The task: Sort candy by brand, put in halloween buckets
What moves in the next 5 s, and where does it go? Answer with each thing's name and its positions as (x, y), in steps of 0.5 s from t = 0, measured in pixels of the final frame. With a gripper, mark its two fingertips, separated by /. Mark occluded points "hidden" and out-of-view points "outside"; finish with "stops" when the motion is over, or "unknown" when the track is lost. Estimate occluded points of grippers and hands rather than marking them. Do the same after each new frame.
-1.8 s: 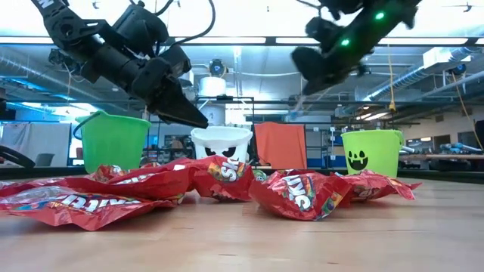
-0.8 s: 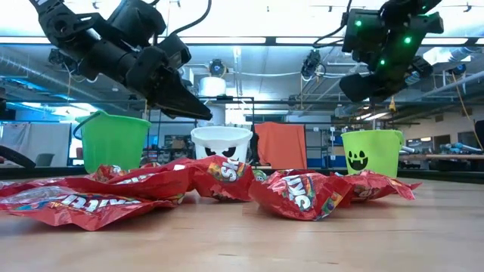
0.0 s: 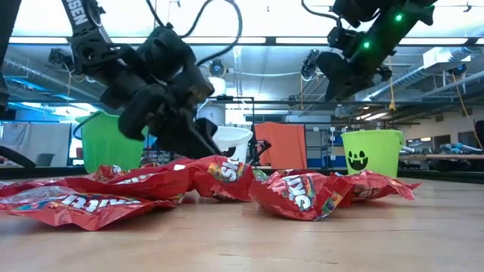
green lollipop: (257, 177) (257, 177) (266, 144) (264, 136) (262, 129) (272, 126) (318, 111) (368, 137) (418, 163) (470, 180) (474, 180)
robot's left gripper: (225, 166)/(217, 165) (214, 186)/(212, 186) (234, 152)/(233, 152) (232, 137)/(232, 137) (232, 136)/(232, 136) (231, 140)/(231, 137) (227, 146)/(226, 142) (231, 140)/(230, 136) (235, 134)/(234, 130) stops
robot's right gripper: (326, 101)/(338, 100) (326, 101)/(337, 101) (297, 111)/(302, 116) (262, 122)/(264, 131) (259, 126)/(262, 133) (265, 132)/(268, 137) (317, 112)/(324, 112) (351, 108)/(364, 105) (340, 121)/(356, 118) (419, 155)/(418, 152) (481, 157)/(463, 153)

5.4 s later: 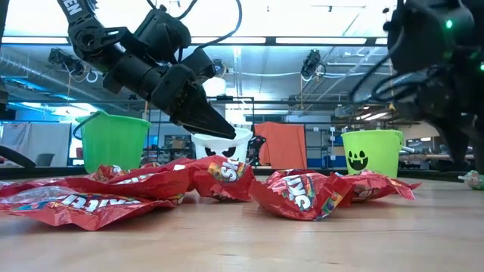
green lollipop: (474, 180) (474, 181) (450, 169) (406, 131) hidden hidden hidden hidden hidden hidden hidden
robot's right gripper: outside/(463, 163) outside/(482, 180) (481, 182)/(470, 175) (414, 143)/(414, 137) (383, 101)/(389, 99) (377, 104)/(385, 102) (365, 109)/(380, 105) (341, 99)/(345, 106) (315, 108)/(317, 118) (341, 166)/(335, 167) (340, 192)/(334, 187)

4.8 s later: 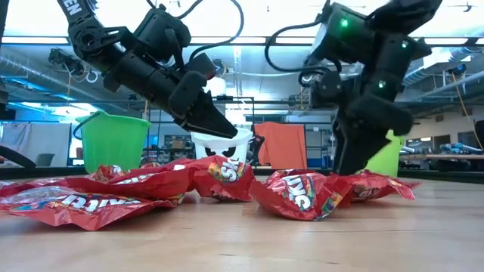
robot's left gripper: (232, 135)/(236, 133) (233, 135)/(236, 133) (232, 136)/(235, 134) (232, 136)/(235, 134) (232, 136)/(235, 134) (220, 151)/(221, 150) (187, 143)/(185, 141) (199, 137)/(198, 134) (206, 129)/(205, 126) (207, 128)/(206, 125) (208, 126)/(208, 123)
robot's right gripper: (341, 182)/(336, 178) (345, 191)/(340, 188) (321, 142)/(323, 140) (358, 108)/(366, 106) (342, 117)/(352, 117) (328, 114)/(331, 118) (307, 144)/(311, 145) (237, 172)/(240, 174) (244, 186)/(243, 185) (243, 185)/(242, 183) (229, 192)/(227, 190)

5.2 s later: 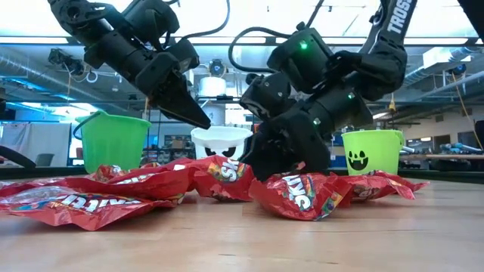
dark red lollipop: hidden (225, 153) (282, 134) (340, 114) hidden hidden hidden hidden hidden hidden hidden
red Skittles packet: hidden hidden hidden hidden hidden hidden hidden hidden (225, 133) (229, 124) (229, 125)
robot's left gripper: (208, 126)/(208, 123) (208, 125)/(210, 123) (210, 119)/(214, 119) (213, 125)/(217, 126) (218, 155)/(220, 158) (217, 161)/(214, 162) (206, 171)/(202, 174) (199, 177)/(198, 177) (230, 121)/(230, 121) (229, 120)/(229, 120) (231, 117)/(231, 117)
robot's right gripper: (223, 202)/(221, 199) (239, 157)/(239, 157) (313, 114)/(313, 113) (355, 109)/(356, 108) (361, 117)/(375, 111) (315, 109)/(327, 109) (286, 110)/(296, 110) (275, 104)/(282, 108) (263, 108)/(262, 117) (242, 110)/(239, 120) (238, 111)/(237, 112)

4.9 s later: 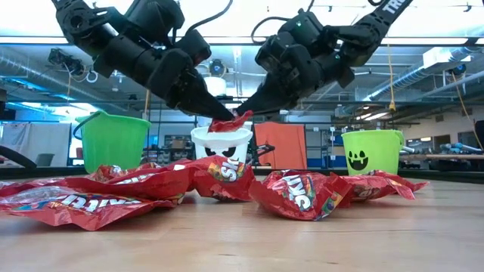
red Skittles packet: (230, 122) (226, 136) hidden hidden hidden hidden hidden hidden hidden hidden hidden
robot's left gripper: (231, 117)/(231, 117) (222, 130)/(223, 130) (205, 115)/(206, 113) (194, 108)/(195, 107) (192, 111)/(193, 110) (186, 117)/(188, 117) (186, 118)/(188, 119) (191, 129)/(189, 130) (152, 183)/(141, 182) (173, 175)/(173, 175) (204, 135)/(204, 134)
robot's right gripper: (238, 111)/(237, 113) (231, 106)/(231, 106) (227, 105)/(228, 106) (219, 165)/(222, 164) (226, 176)/(226, 175) (229, 108)/(229, 108) (235, 83)/(237, 83) (228, 74)/(235, 77) (229, 89)/(234, 92) (237, 99)/(240, 104) (225, 103)/(229, 108)

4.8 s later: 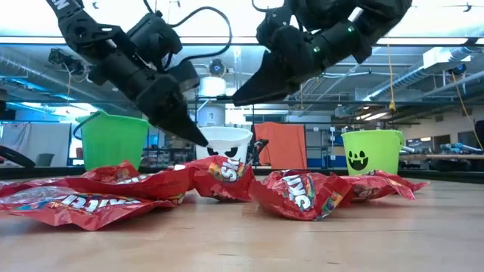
red Skittles packet: hidden hidden hidden (172, 158) (182, 131) hidden hidden hidden hidden hidden hidden
red Skittles packet: (113, 174) (113, 174) (113, 174) (113, 174) (113, 174) (113, 174) (113, 174) (113, 174) (116, 173) (140, 149) (170, 120)
robot's left gripper: (205, 145)/(205, 145) (187, 109)/(187, 108) (175, 107)/(175, 107) (181, 101)/(181, 101) (179, 91)/(179, 91) (170, 104)/(170, 103) (154, 129)/(152, 126) (118, 163)/(103, 158) (108, 186)/(103, 186) (166, 132)/(166, 132) (181, 108)/(180, 107)
robot's right gripper: (233, 99)/(235, 104) (198, 137)/(207, 139) (180, 175)/(186, 173) (186, 163)/(186, 163) (193, 131)/(194, 131) (223, 108)/(224, 108) (219, 109)/(228, 111) (203, 105)/(213, 108) (202, 107)/(213, 109) (193, 102)/(197, 108) (189, 99)/(190, 99)

